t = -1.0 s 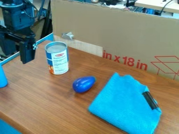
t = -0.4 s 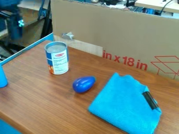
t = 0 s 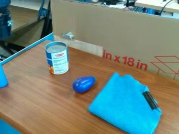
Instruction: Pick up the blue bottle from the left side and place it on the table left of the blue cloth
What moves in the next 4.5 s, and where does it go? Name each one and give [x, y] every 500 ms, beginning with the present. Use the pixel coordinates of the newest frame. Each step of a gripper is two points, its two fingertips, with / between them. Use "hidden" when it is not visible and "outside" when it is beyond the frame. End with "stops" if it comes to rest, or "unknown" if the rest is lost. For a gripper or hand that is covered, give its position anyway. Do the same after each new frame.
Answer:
blue bottle: [1, 75] [1, 75] [2, 70] [7, 59] [11, 47] [29, 71] [48, 96] [66, 120] [70, 124] [69, 124]
black robot gripper: [4, 39]/[0, 31] outside outside outside [1, 43]/[0, 39] [18, 69]/[16, 63] [36, 95]/[32, 88] [53, 121]/[48, 112] [55, 122]/[47, 108] [54, 118]/[42, 98]

